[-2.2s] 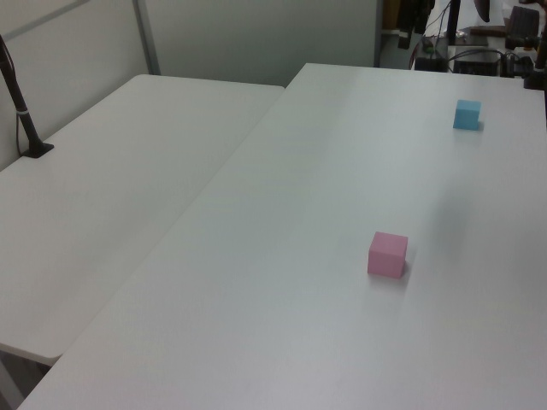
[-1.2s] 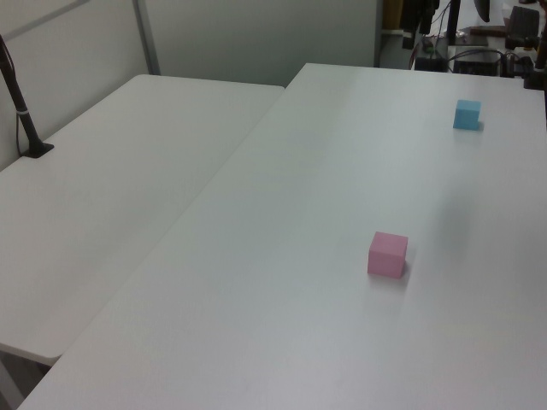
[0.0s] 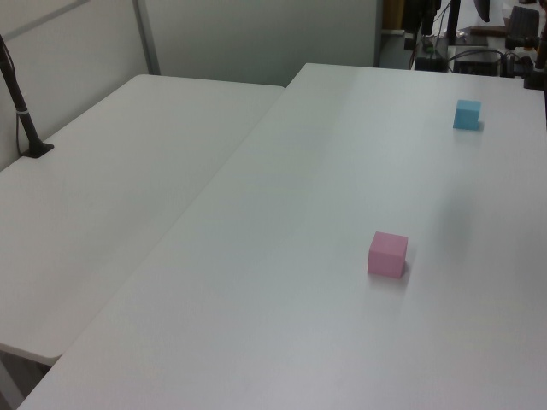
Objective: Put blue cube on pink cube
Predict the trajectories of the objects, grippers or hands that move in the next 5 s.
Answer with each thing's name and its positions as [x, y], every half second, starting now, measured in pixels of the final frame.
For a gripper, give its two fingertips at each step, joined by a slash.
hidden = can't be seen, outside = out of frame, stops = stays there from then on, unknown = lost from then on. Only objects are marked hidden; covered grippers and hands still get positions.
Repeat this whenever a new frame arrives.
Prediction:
gripper: [425, 36]/[410, 50] [425, 36]/[410, 51] [425, 36]/[409, 51] [424, 37]/[410, 52] [423, 37]/[411, 52] [459, 31]/[450, 44] [482, 57]/[473, 72] [487, 72]/[479, 89] [482, 84]/[474, 101] [475, 92]/[468, 109] [474, 102]/[467, 119]

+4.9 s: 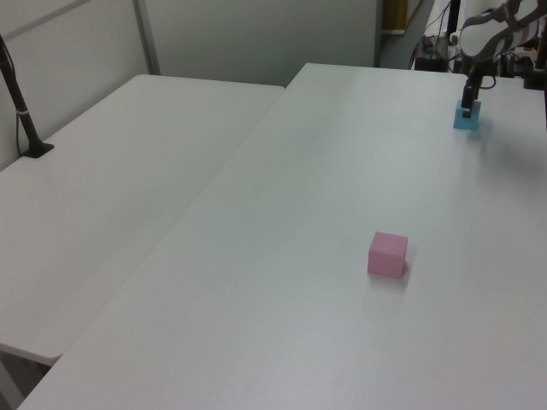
blue cube: [468, 115] [467, 115] [468, 109] [454, 75] [423, 58] [396, 83] [390, 125] [390, 157] [395, 190] [390, 211] [388, 225]
gripper: [473, 100]/[467, 117] [472, 108]/[468, 118] [473, 104]/[470, 113] [465, 70]/[460, 76] [431, 53]/[423, 58] [403, 74]/[396, 80] [398, 119]/[392, 128] [396, 147]/[391, 159] [401, 178]/[397, 192] [393, 203]/[388, 218] [394, 214]/[389, 229]

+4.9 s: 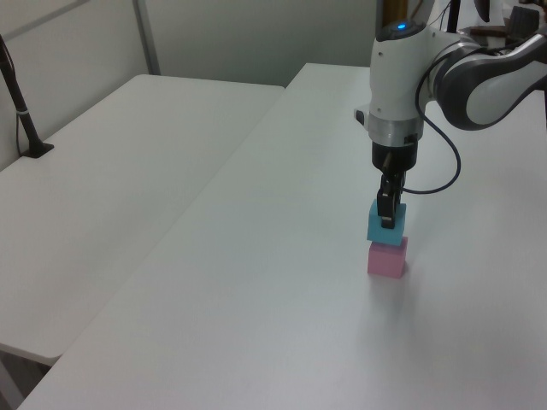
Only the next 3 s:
blue cube: [386, 222] [391, 231] stops
gripper: [393, 211]/[388, 226] [398, 220]/[393, 236] [399, 221]/[394, 238] [403, 209]/[393, 238] [406, 132]/[389, 158] [419, 39]/[404, 57] [420, 35]/[411, 51]

